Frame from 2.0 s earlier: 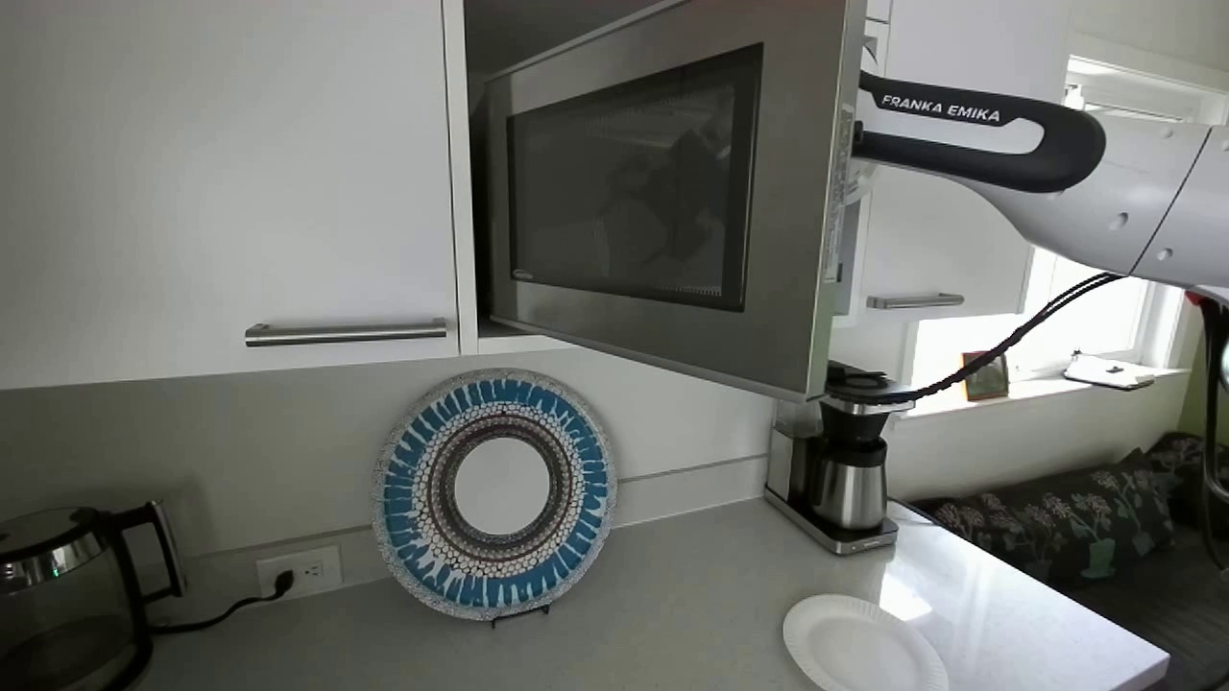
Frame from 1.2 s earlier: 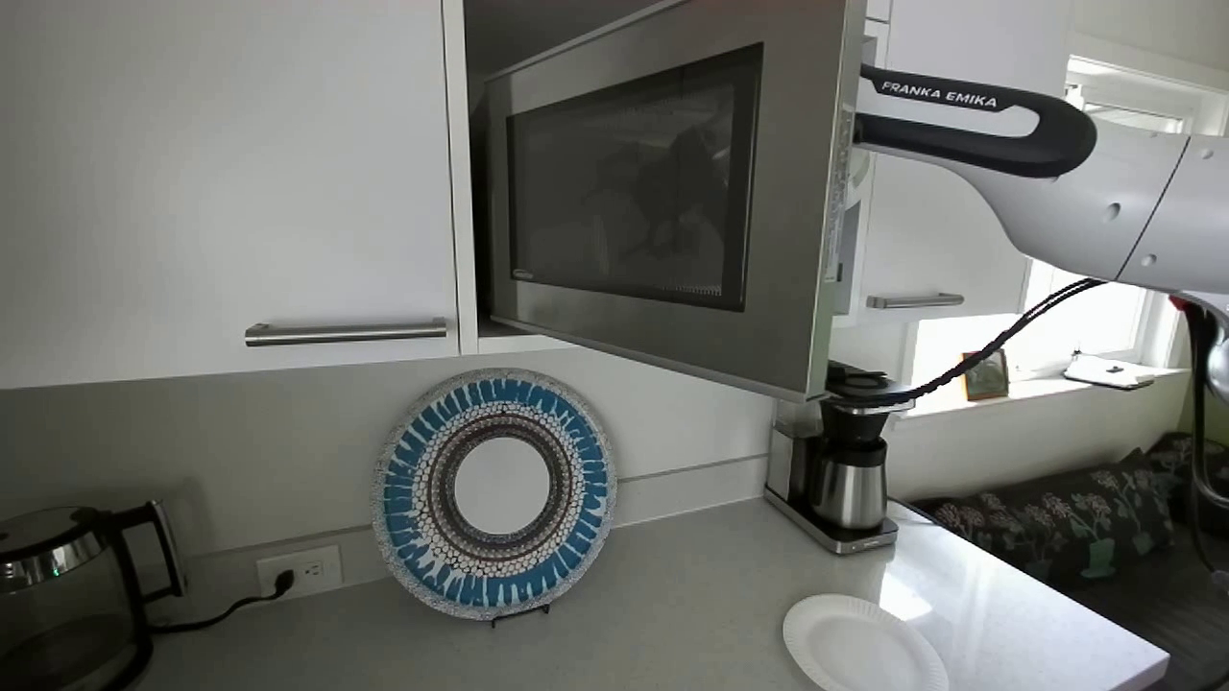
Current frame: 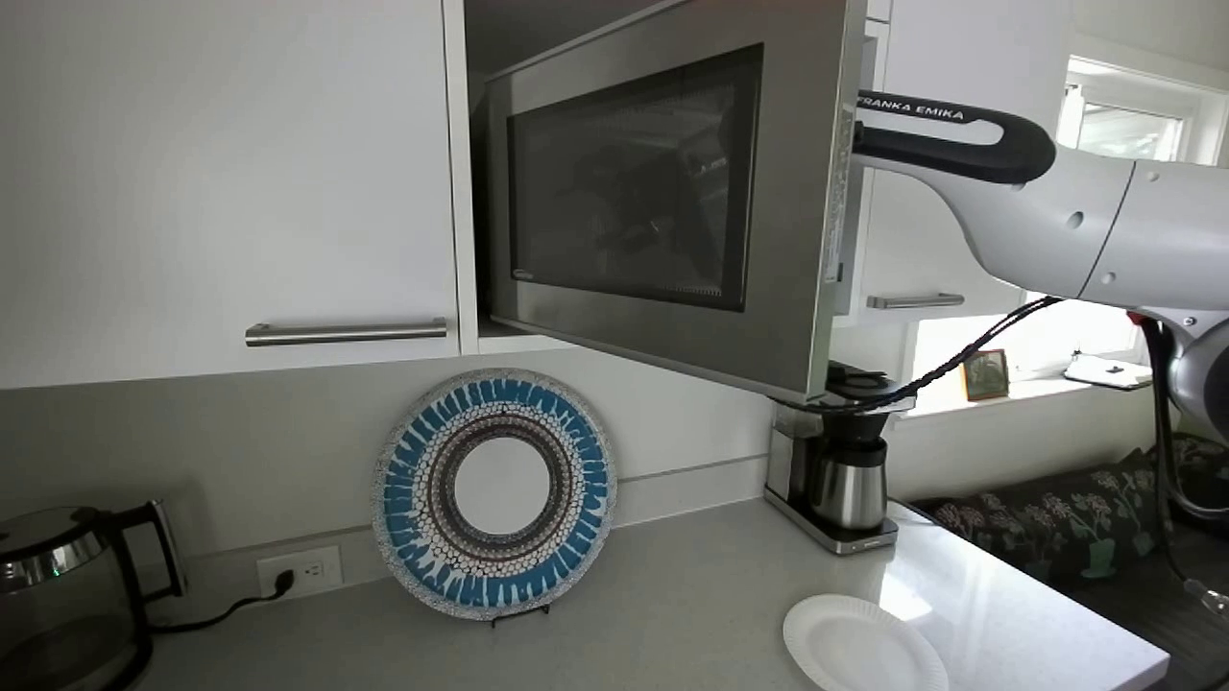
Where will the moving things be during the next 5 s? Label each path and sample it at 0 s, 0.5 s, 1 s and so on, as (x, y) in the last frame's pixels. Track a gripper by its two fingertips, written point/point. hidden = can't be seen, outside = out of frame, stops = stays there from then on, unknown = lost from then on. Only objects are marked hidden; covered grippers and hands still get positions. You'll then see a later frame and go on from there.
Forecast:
gripper: (587, 248)/(556, 200) (571, 234)/(555, 210) (566, 218)/(565, 217) (569, 219)/(567, 218) (580, 215)/(579, 213) (594, 198)/(592, 196) (600, 189)/(599, 188) (600, 200)/(599, 200) (614, 228)/(613, 229) stops

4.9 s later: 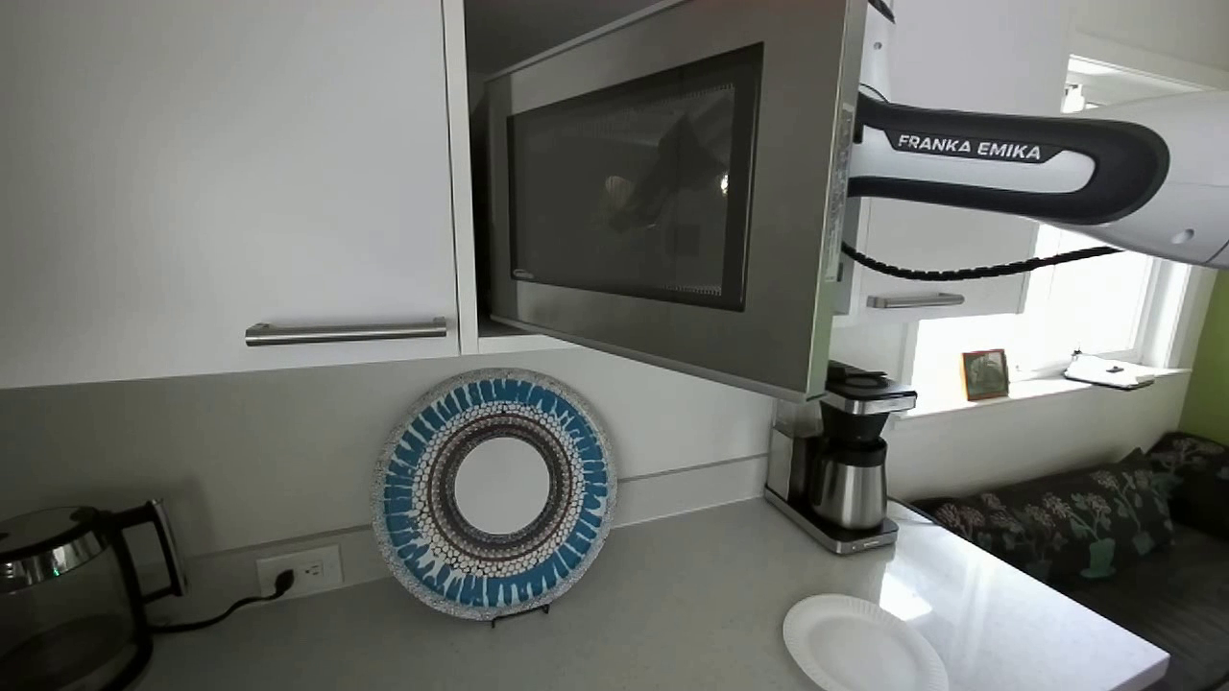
gripper: (618, 226)/(617, 227) (609, 228)/(605, 239) (605, 226)/(603, 231) (606, 219)/(605, 220) (623, 228)/(622, 230) (628, 220)/(626, 231) (617, 205)/(610, 239) stops

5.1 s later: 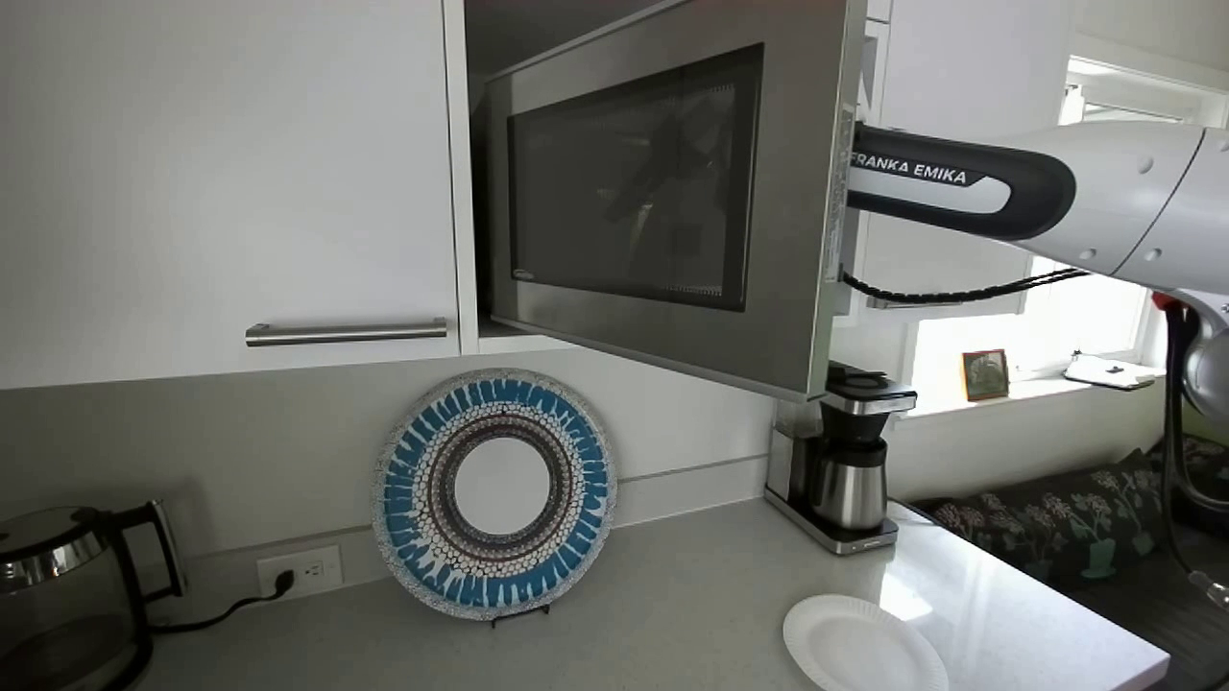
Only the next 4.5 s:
gripper: (624, 201)/(611, 218) (629, 194)/(601, 223) (639, 186)/(598, 203) (663, 176)/(616, 185) (691, 192)/(642, 197) (715, 213)/(673, 207) (782, 207)/(756, 192) (850, 202)/(828, 191) (888, 204)/(871, 195) (915, 205)/(901, 196)

